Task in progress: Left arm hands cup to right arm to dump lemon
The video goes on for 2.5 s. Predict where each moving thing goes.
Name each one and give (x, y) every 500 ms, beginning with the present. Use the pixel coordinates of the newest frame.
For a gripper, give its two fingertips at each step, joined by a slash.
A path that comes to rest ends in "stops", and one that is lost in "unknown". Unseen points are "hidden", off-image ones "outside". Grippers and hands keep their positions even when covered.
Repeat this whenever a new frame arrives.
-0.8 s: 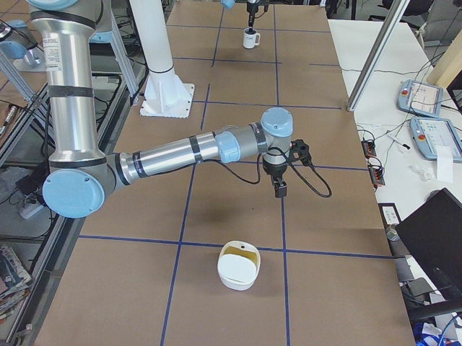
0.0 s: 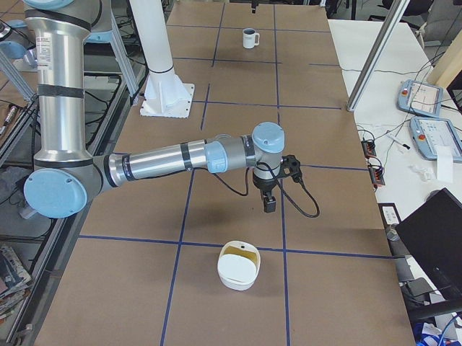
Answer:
robot's left gripper: (255, 10)/(252, 17) outside/(250, 1) outside outside outside outside
robot's right gripper: (260, 188)/(267, 210) (252, 201)/(258, 224) (245, 207)/(249, 232) (243, 209)/(246, 234) (242, 210)/(245, 235) (240, 211)/(242, 236)

